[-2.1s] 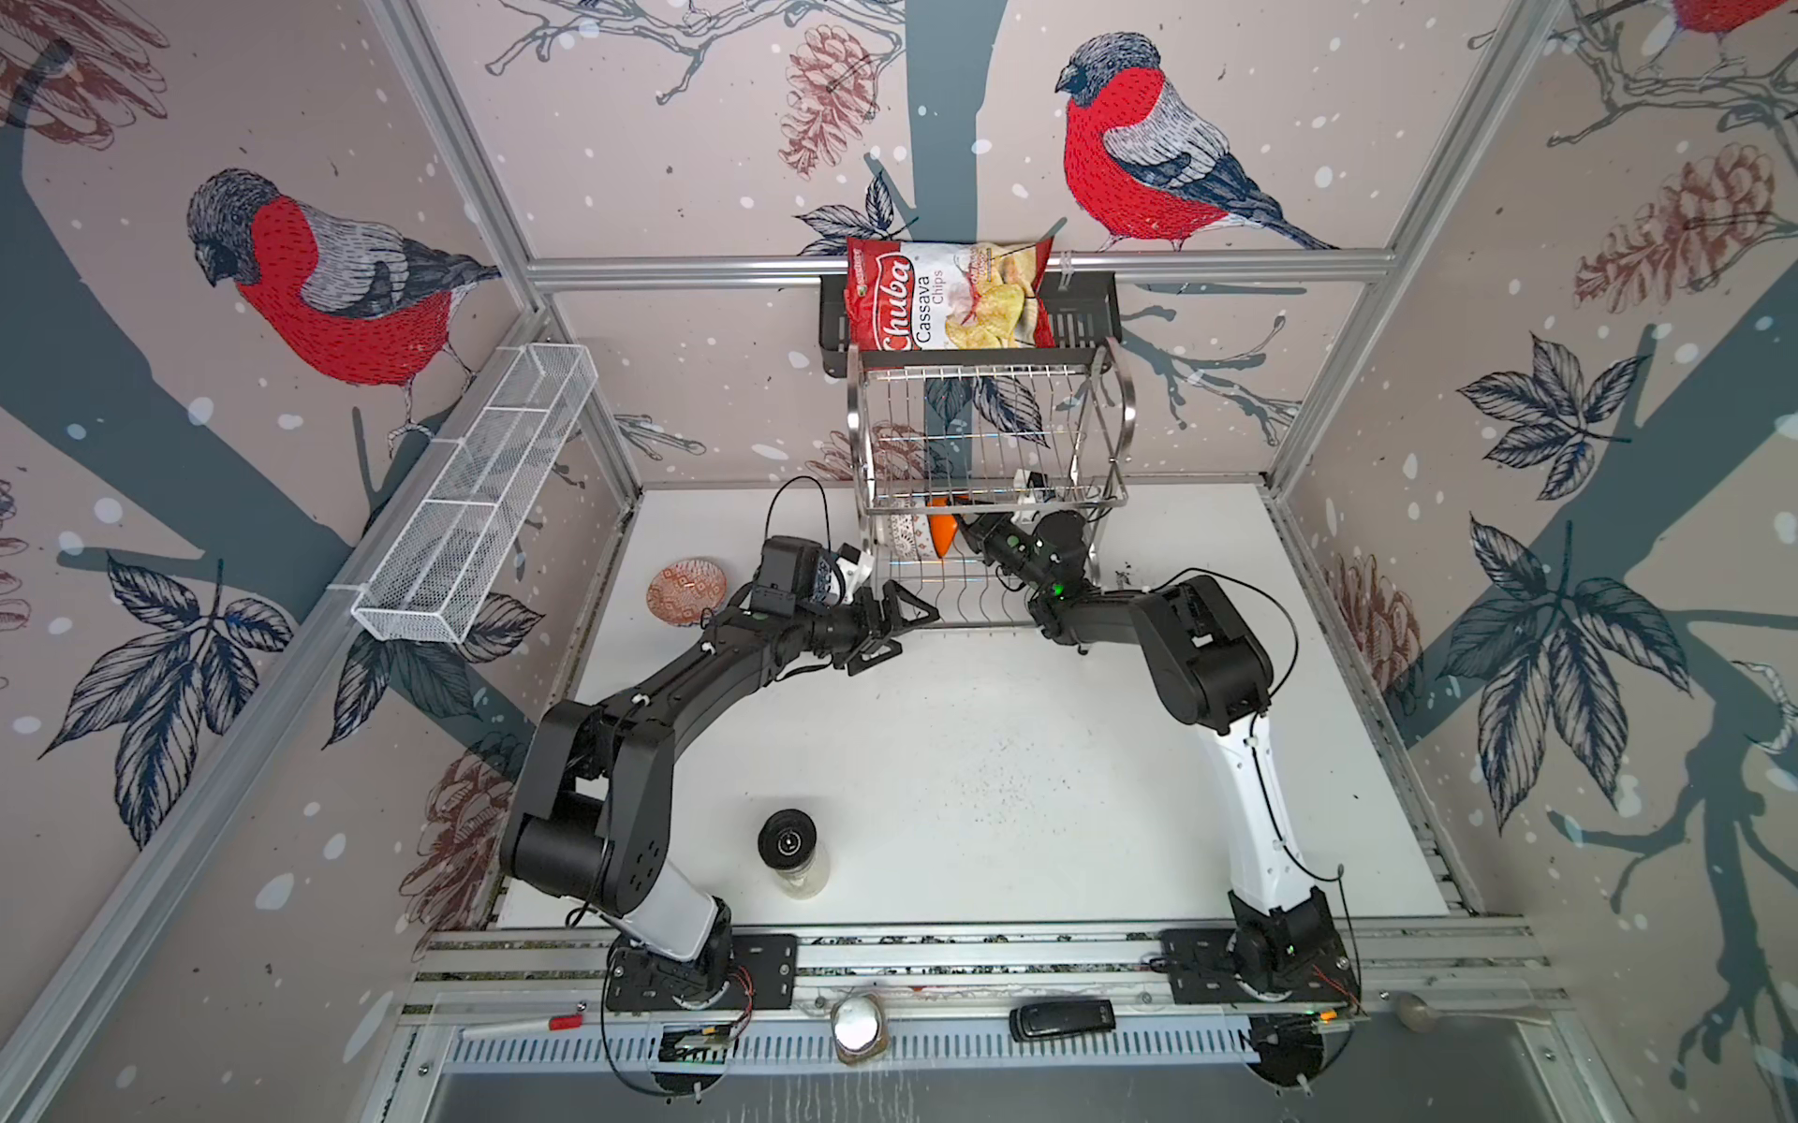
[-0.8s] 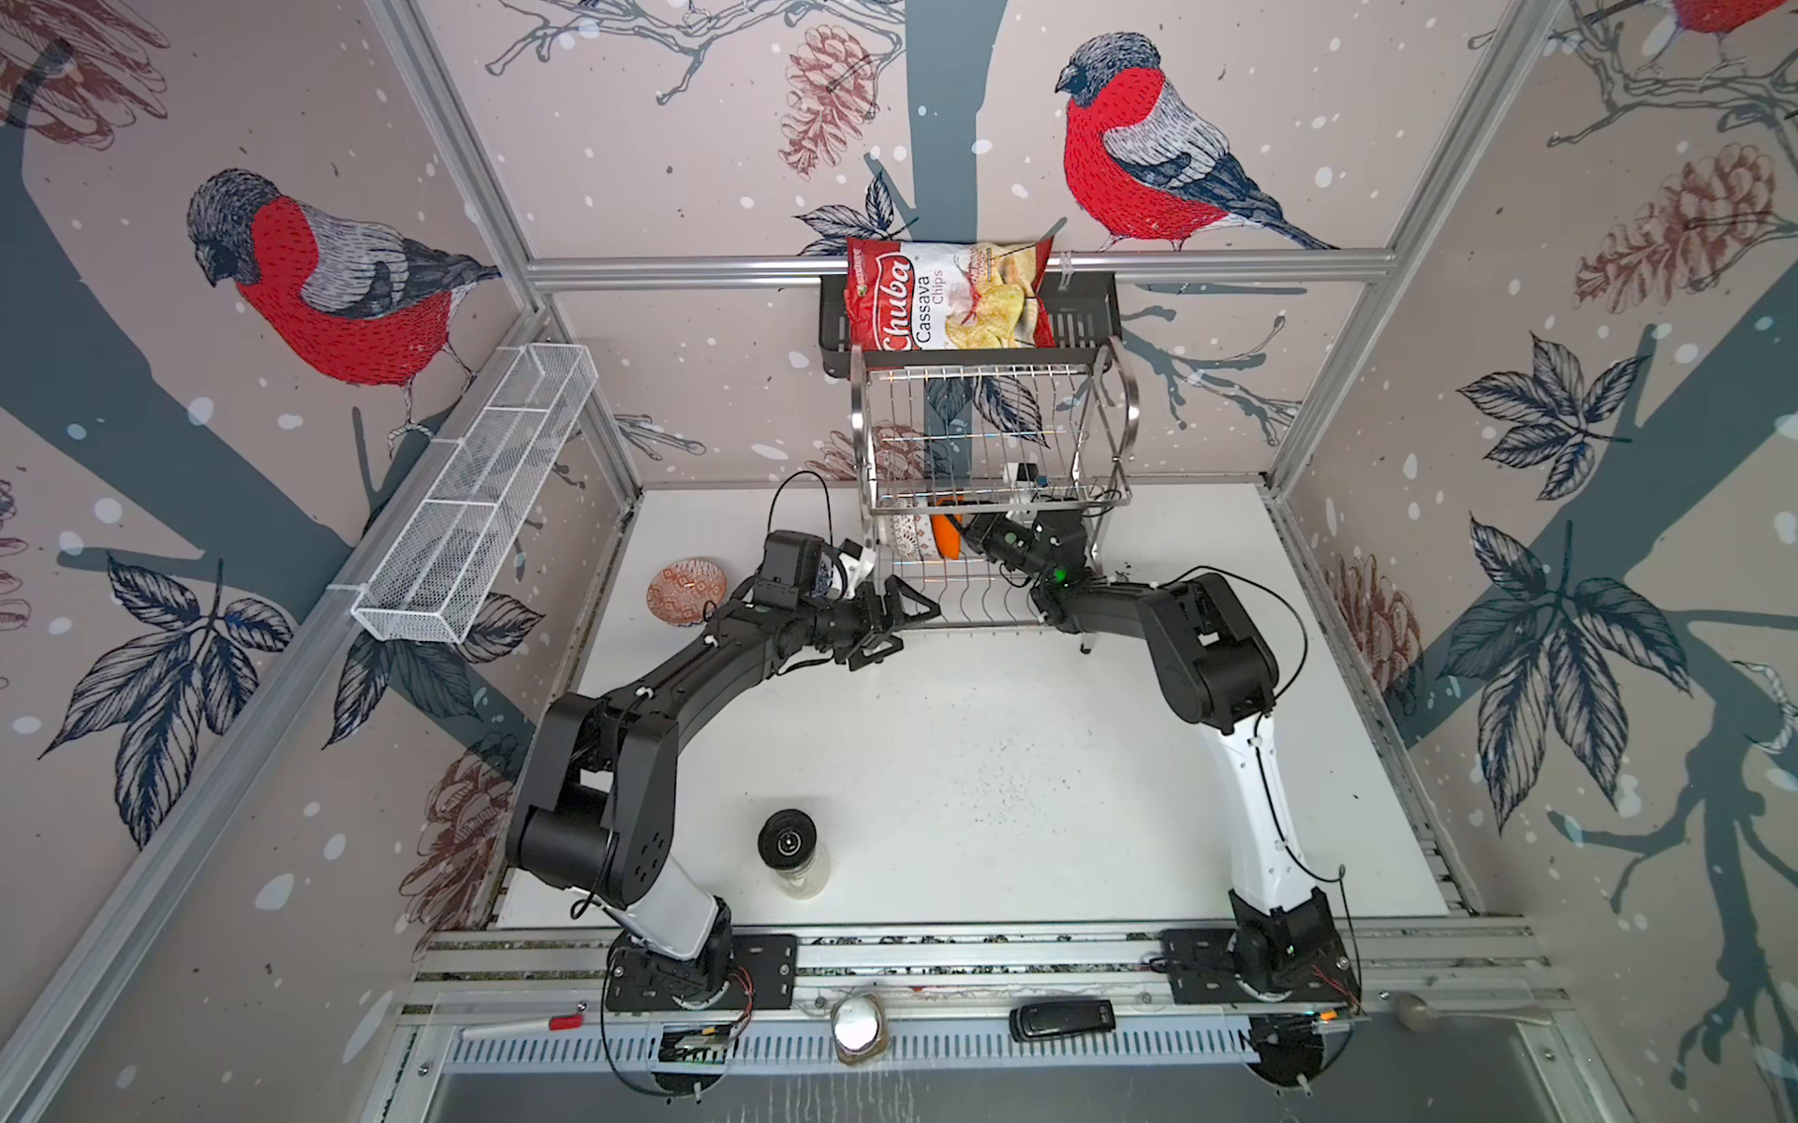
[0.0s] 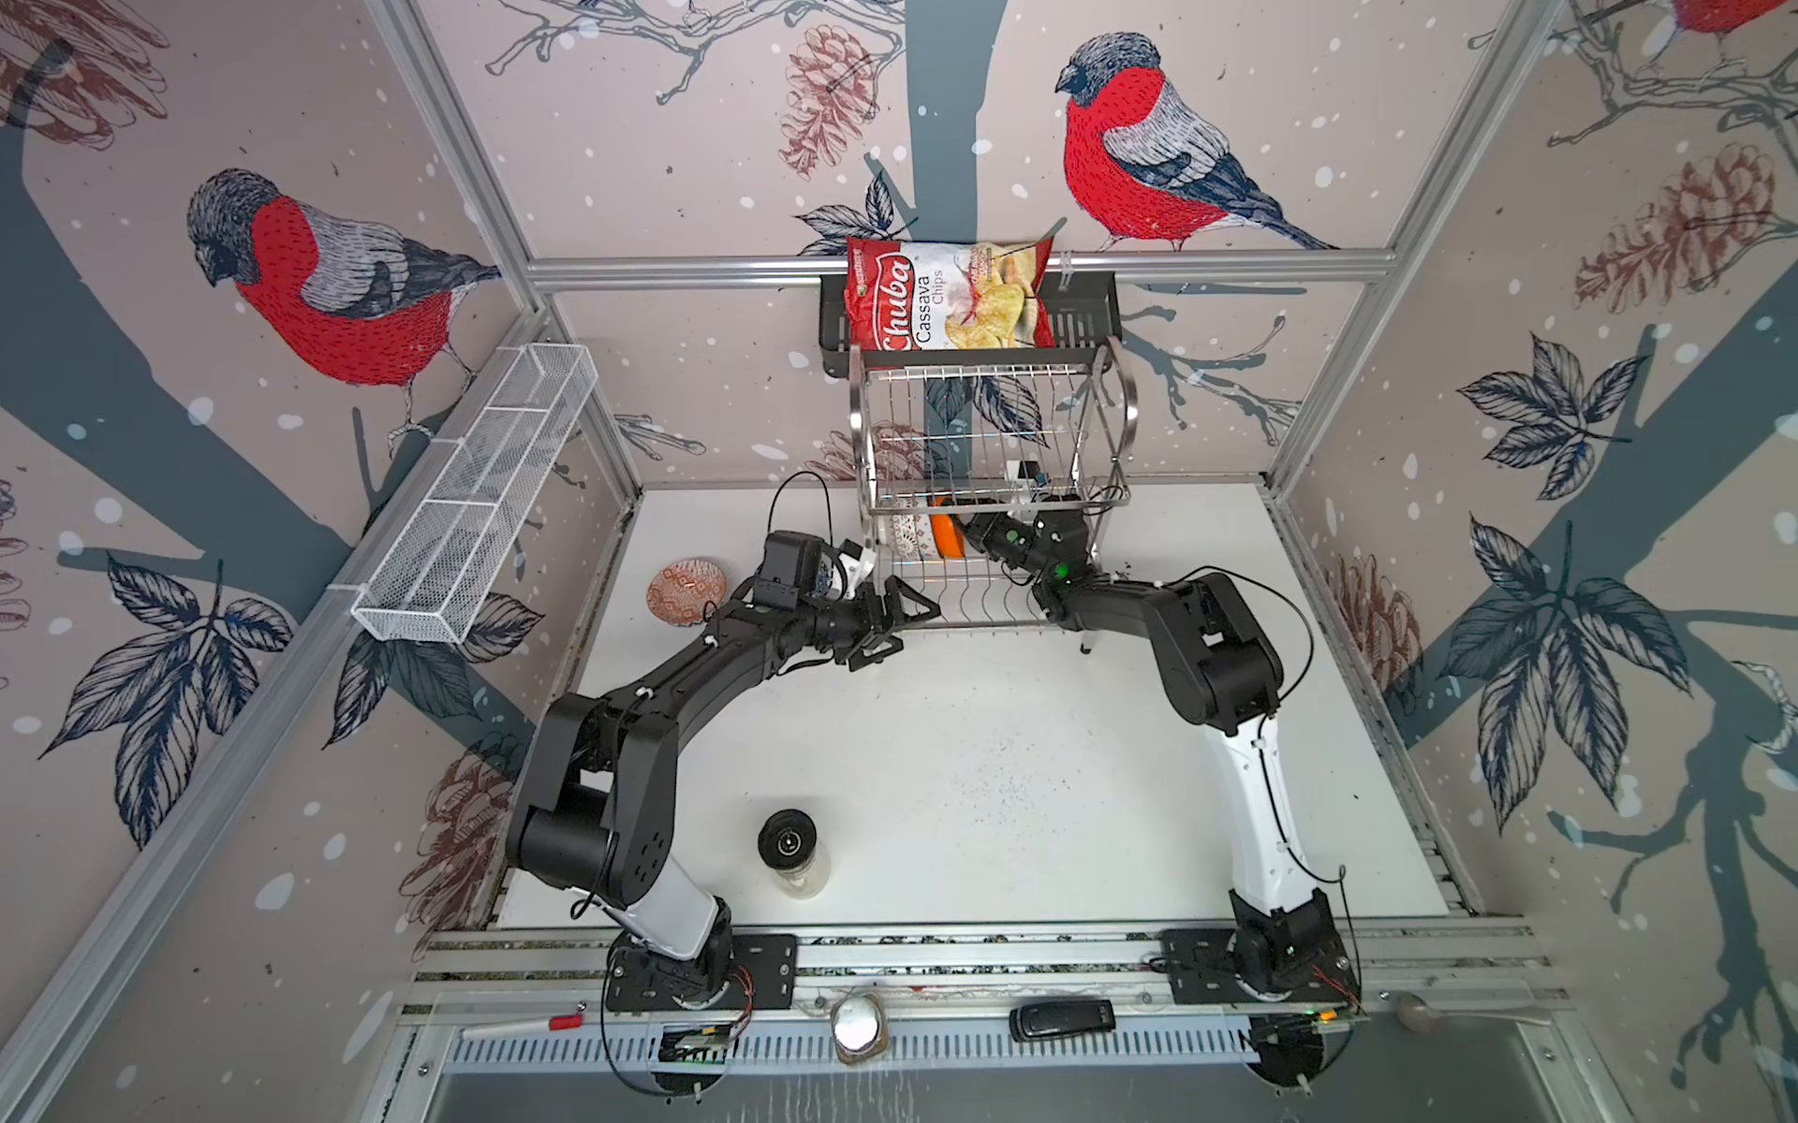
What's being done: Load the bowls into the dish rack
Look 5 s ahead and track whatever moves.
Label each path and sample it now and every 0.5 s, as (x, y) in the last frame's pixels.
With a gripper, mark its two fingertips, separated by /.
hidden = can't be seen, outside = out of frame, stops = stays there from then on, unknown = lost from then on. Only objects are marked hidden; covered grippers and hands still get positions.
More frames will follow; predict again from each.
robot's left gripper: (904, 643)/(939, 611) (904, 643)/(939, 611) (905, 645)/(940, 613) (905, 645)/(940, 614) (906, 646)/(942, 614) (907, 644)/(942, 613) (891, 634)/(927, 603) (874, 630)/(912, 599) (848, 637)/(885, 604) (809, 633)/(851, 594) (776, 617)/(824, 579)
robot's right gripper: (943, 502)/(946, 506) (944, 499)/(947, 504) (949, 507)/(953, 512) (955, 511)/(958, 517) (965, 516)/(969, 522) (968, 517)/(972, 525) (985, 533)/(992, 544) (993, 538)/(1003, 550) (1005, 533)/(1020, 549) (1012, 540)/(1033, 558) (1016, 574)/(1045, 592)

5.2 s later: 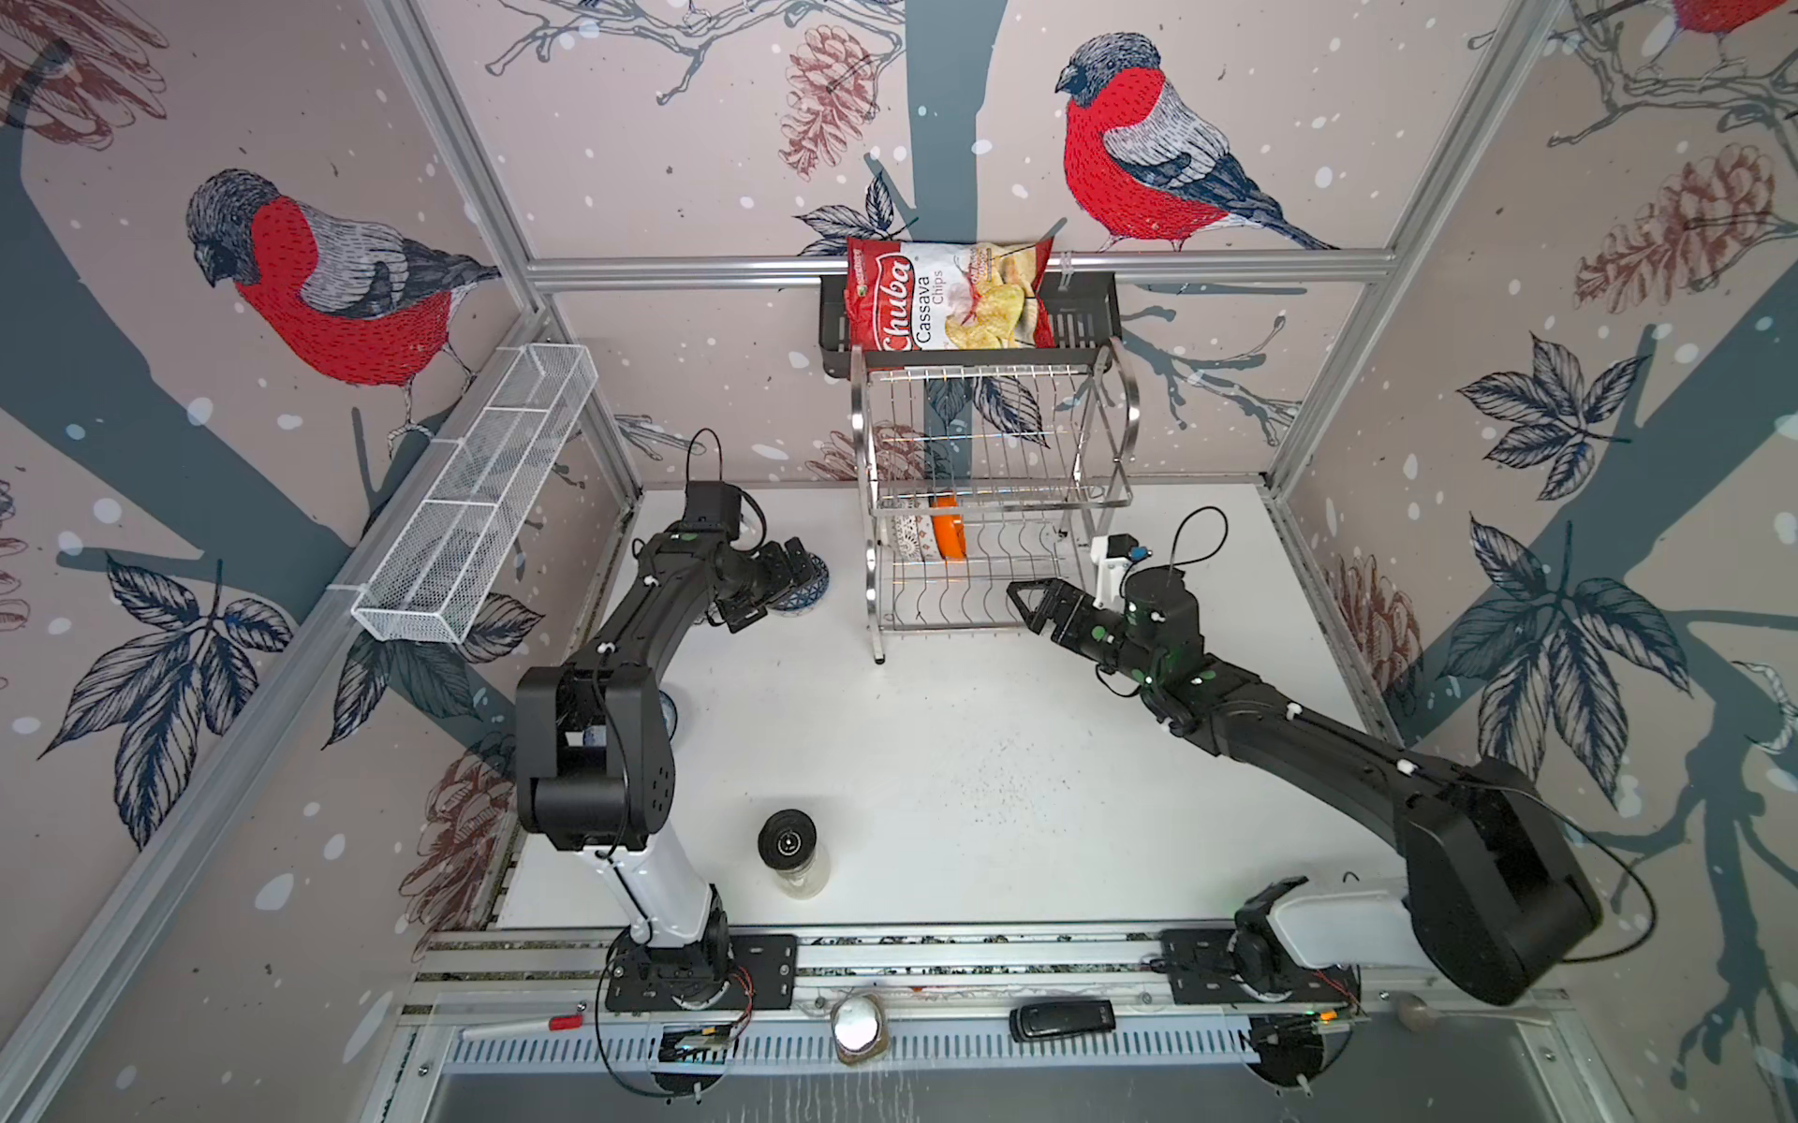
dark blue patterned bowl: (795, 578) (795, 578) (803, 585) (806, 597) (824, 636) (887, 674) (949, 705) (990, 727) stops
robot's left gripper: (767, 608)/(819, 574) (748, 605)/(799, 583) (759, 611)/(785, 601) (767, 607)/(771, 605) (770, 648)/(774, 646) (845, 677)/(849, 676) (912, 709)/(916, 709) (956, 726)/(965, 726) (940, 708)/(990, 705) (883, 702)/(944, 676) (836, 729)/(882, 688)
robot's right gripper: (1011, 587)/(1050, 607) (1017, 565)/(1059, 585) (1012, 566)/(1060, 583) (1020, 572)/(1069, 591) (1018, 593)/(1065, 617) (1062, 590)/(1113, 621) (1083, 597)/(1135, 632) (1110, 613)/(1164, 654) (1111, 613)/(1164, 652) (1043, 665)/(1104, 681) (959, 717)/(1014, 720)

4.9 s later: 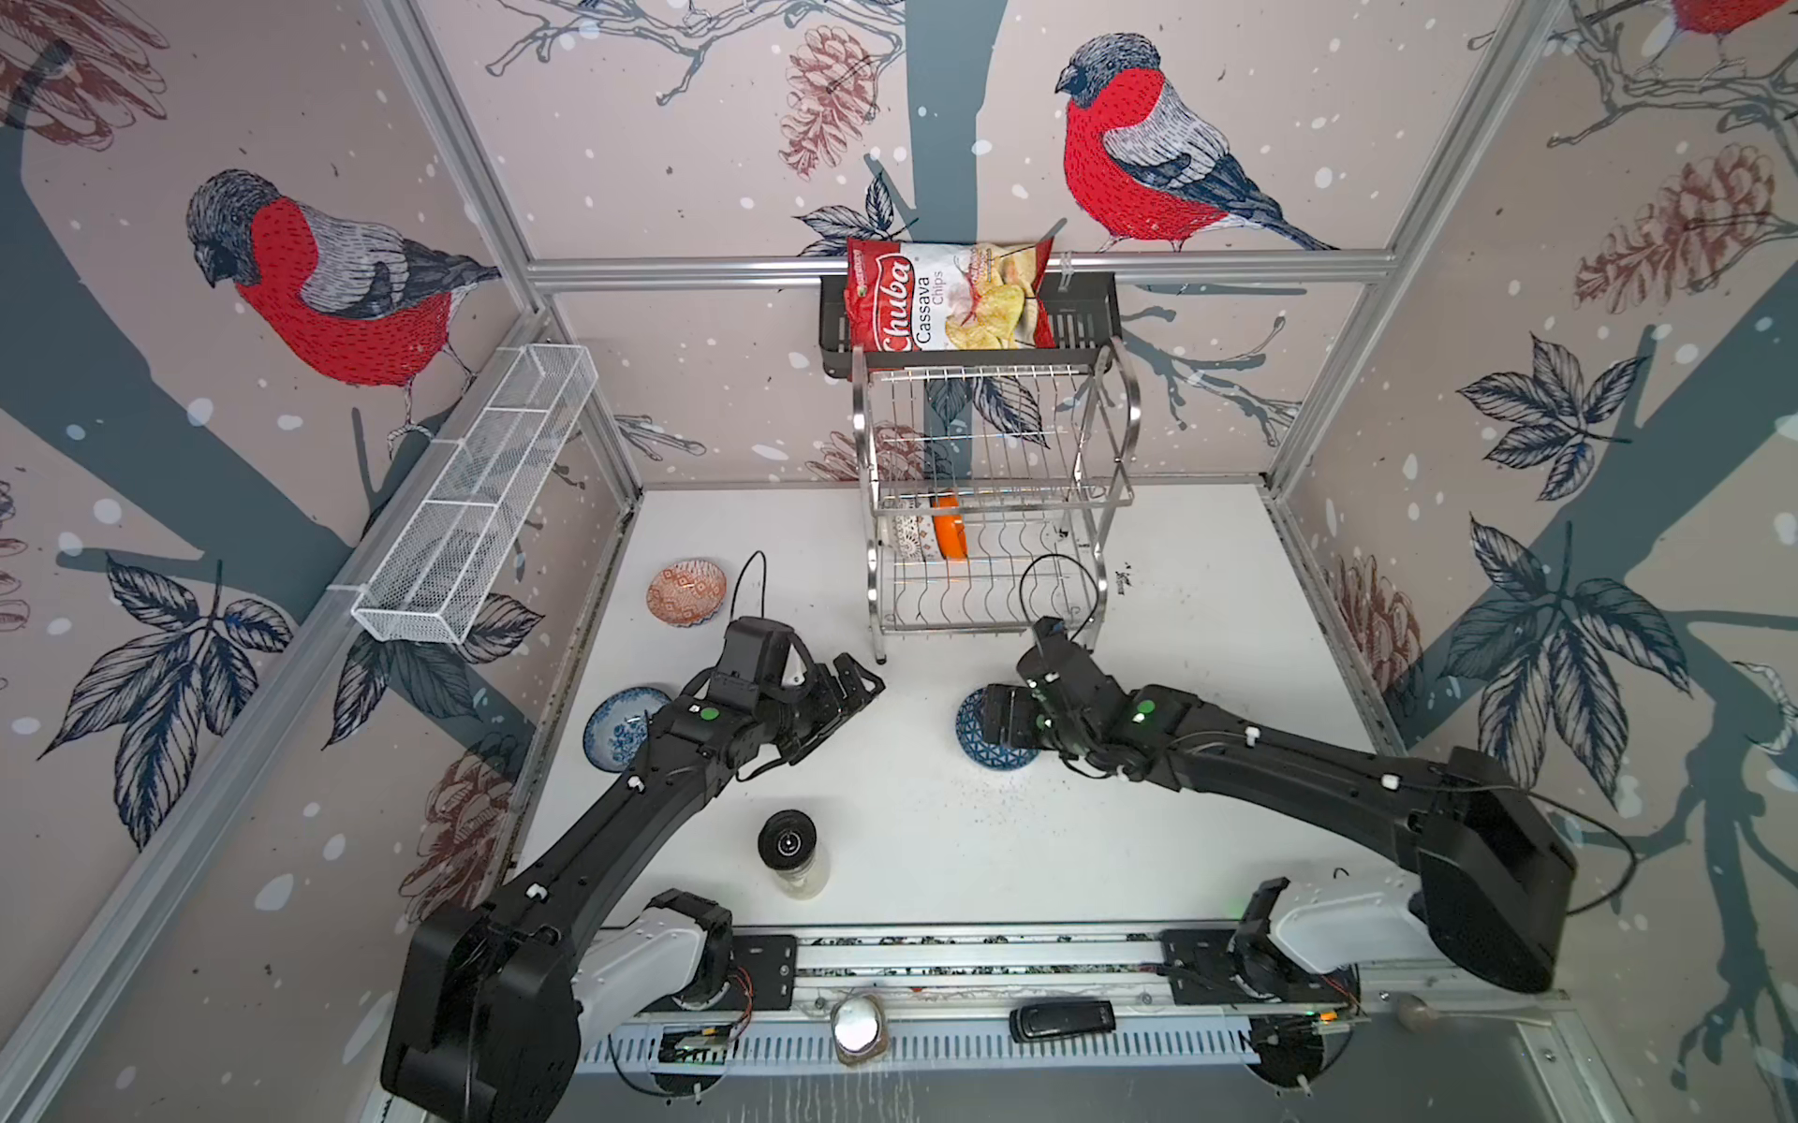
dark blue patterned bowl: (1000, 727) hidden hidden hidden (989, 696) (969, 643) (975, 626) (954, 593) (935, 586) (918, 584) (913, 584)
robot's left gripper: (833, 725)/(881, 684) (832, 742)/(875, 701) (835, 735)/(876, 694) (842, 739)/(880, 699) (840, 713)/(877, 669) (847, 667)/(880, 619) (856, 651)/(889, 607) (860, 646)/(894, 604) (863, 663)/(894, 619) stops
robot's right gripper: (976, 708)/(1034, 713) (934, 733)/(973, 735) (947, 731)/(958, 731) (951, 720)/(958, 720) (938, 687)/(943, 687) (947, 635)/(951, 634) (963, 614)/(966, 614) (952, 578)/(954, 578) (923, 560)/(923, 561) (907, 563)/(907, 564) (905, 571)/(906, 572)

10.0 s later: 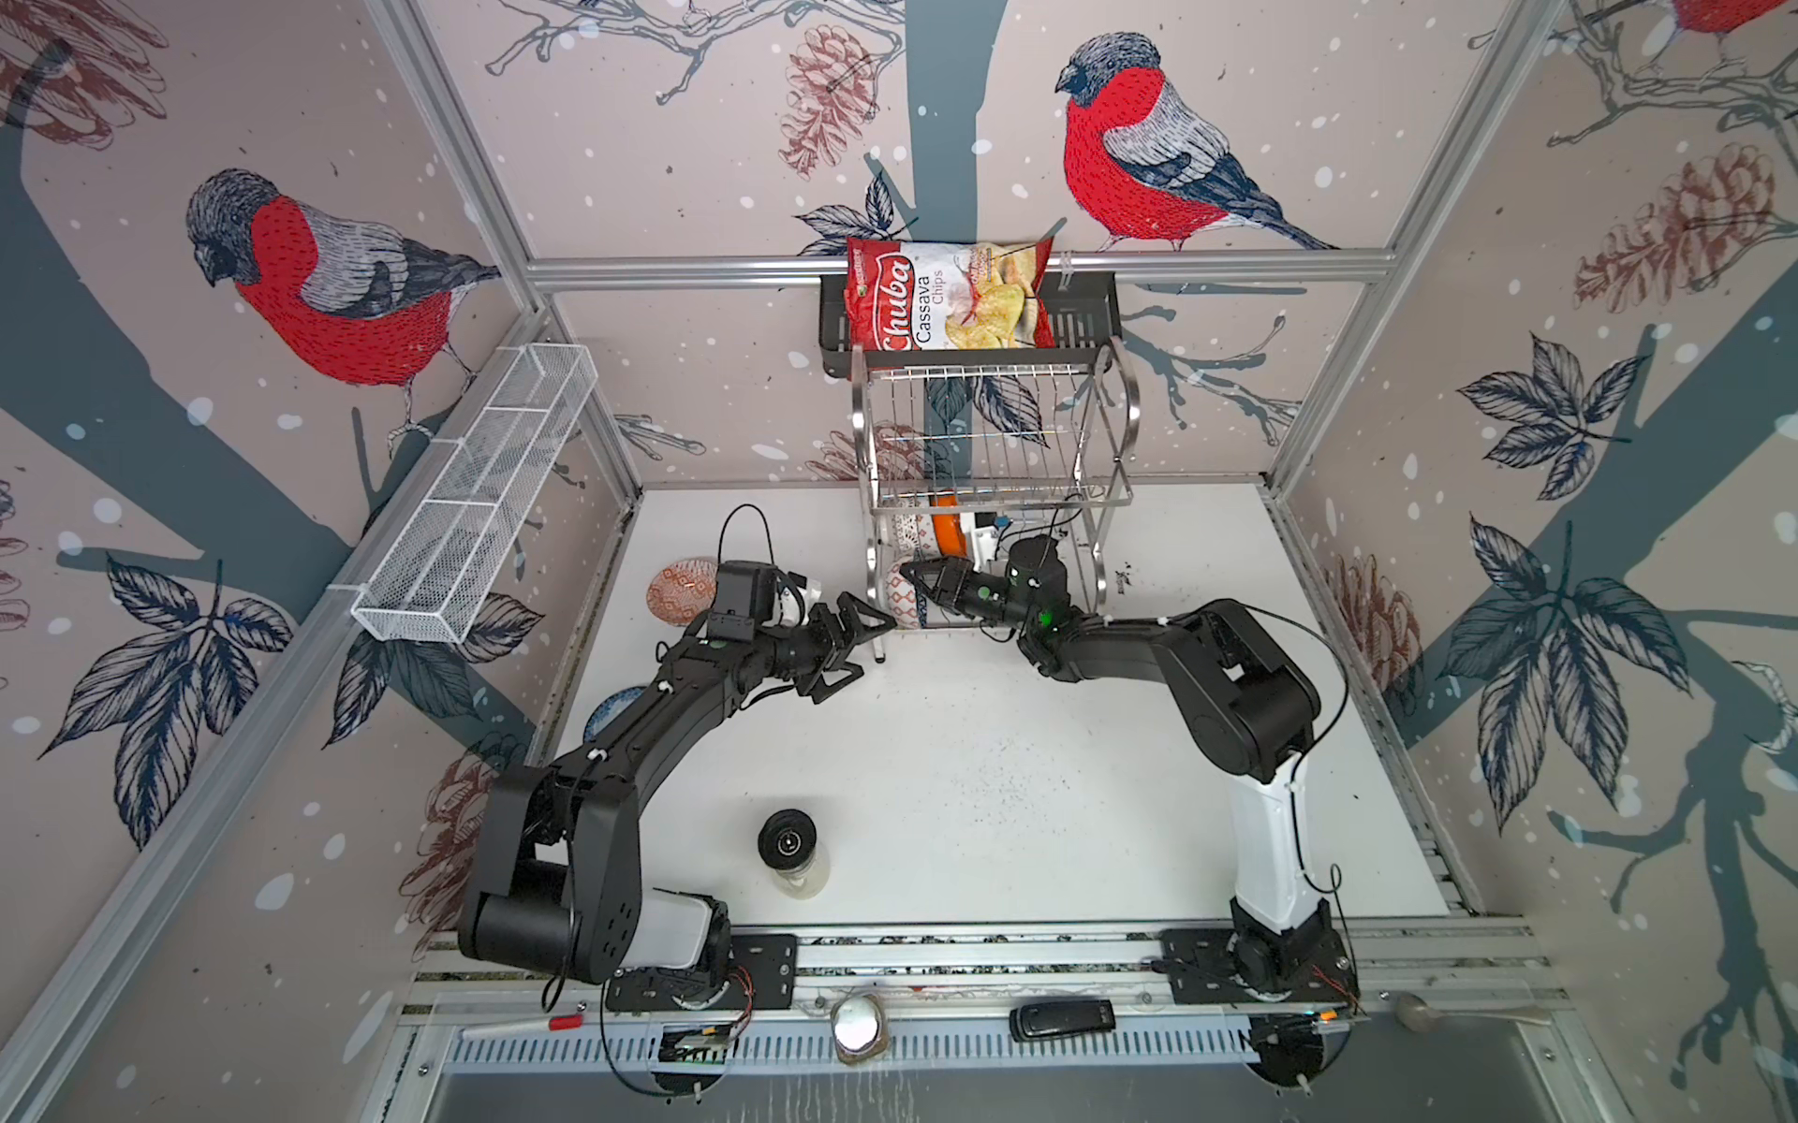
red patterned bowl: (685, 590) (685, 590) (685, 590) (685, 590) hidden (686, 590) (688, 590) (699, 594) (722, 608) (798, 656) (916, 687)
robot's left gripper: (863, 669)/(895, 623) (864, 665)/(895, 620) (861, 651)/(893, 606) (808, 618)/(844, 572) (713, 599)/(764, 560) (691, 567)/(739, 549) (720, 579)/(747, 574) (724, 595)/(731, 594) (756, 601)/(761, 601) (838, 656)/(844, 656) (963, 691)/(969, 692)
robot's right gripper: (900, 568)/(907, 573) (908, 561)/(915, 566) (913, 564)/(920, 570) (932, 574)/(943, 582) (935, 590)/(965, 601) (931, 596)/(971, 603) (938, 592)/(986, 592) (955, 592)/(1005, 596) (976, 585)/(1027, 594) (1013, 581)/(1067, 590) (1067, 581)/(1121, 601)

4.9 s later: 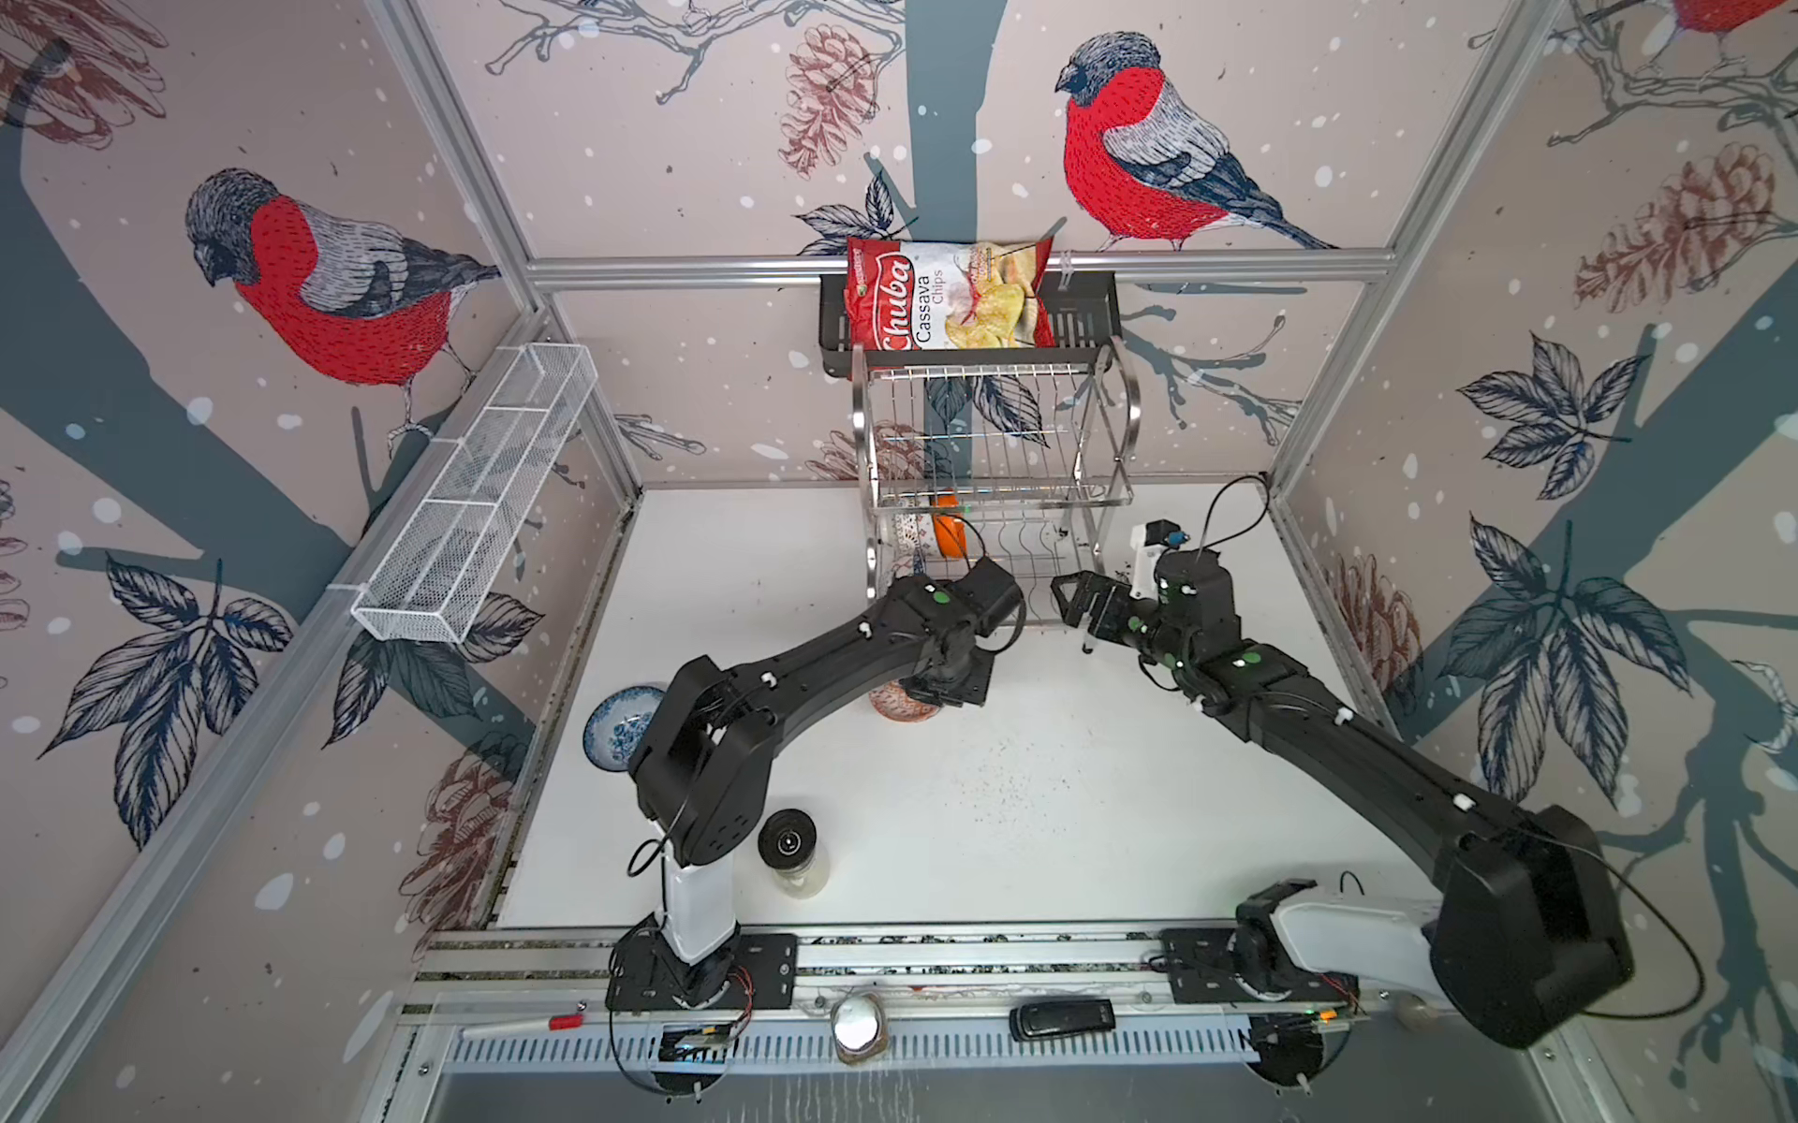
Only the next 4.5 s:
red patterned bowl: (907, 685) (969, 702) (981, 707) stops
robot's left gripper: (949, 690)/(954, 691) (1007, 716)/(1012, 719) (1007, 721)/(1026, 731) (997, 685)/(1051, 708) (910, 643)/(983, 648) (812, 675)/(871, 650) (828, 716)/(875, 685) stops
robot's right gripper: (1056, 582)/(1110, 600) (1114, 586)/(1167, 616) (1122, 584)/(1173, 616) (1129, 594)/(1180, 628) (1084, 626)/(1139, 652) (966, 649)/(1033, 659) (908, 686)/(974, 690) (902, 699)/(951, 701) (914, 706)/(947, 706) (940, 702)/(957, 702)

